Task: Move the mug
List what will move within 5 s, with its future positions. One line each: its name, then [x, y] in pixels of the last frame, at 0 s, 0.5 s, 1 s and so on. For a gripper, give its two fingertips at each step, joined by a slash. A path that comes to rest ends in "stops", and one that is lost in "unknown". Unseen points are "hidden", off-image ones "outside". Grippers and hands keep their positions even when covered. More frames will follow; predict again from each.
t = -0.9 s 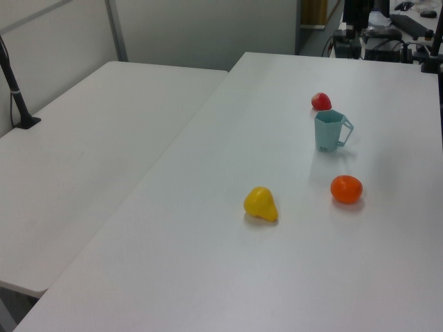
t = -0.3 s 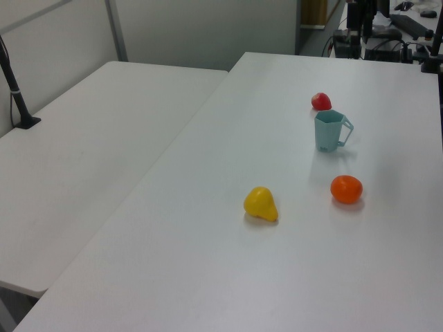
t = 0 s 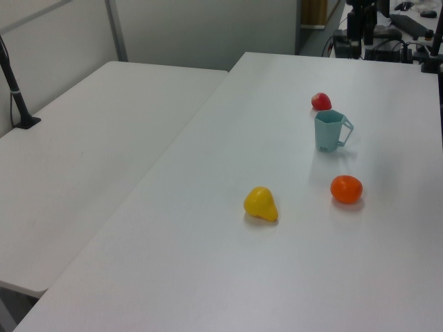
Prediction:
teal hexagonal mug: [330, 130] [330, 130] [330, 130] [330, 130] [330, 130] [330, 129] [328, 127] [323, 123] [296, 104] [273, 112] [271, 125]
gripper: [369, 47]/[357, 56] [359, 85]/[348, 96] [356, 116]/[348, 128] [355, 121]/[346, 133] [352, 125]/[345, 136] [353, 131]/[348, 141] [351, 135]/[349, 139] [349, 133]/[347, 136] [324, 103]/[321, 106] [294, 126]/[291, 129] [293, 137]/[289, 140]

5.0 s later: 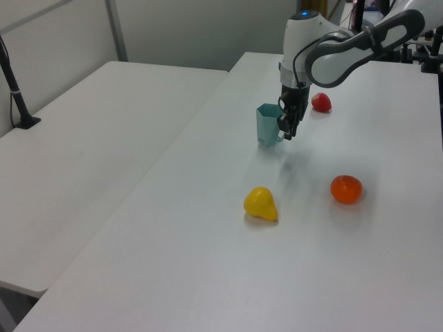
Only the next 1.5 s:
gripper: [293, 137]/[289, 140] [295, 136]/[287, 143] [307, 102]/[291, 114] [356, 31]/[341, 40]

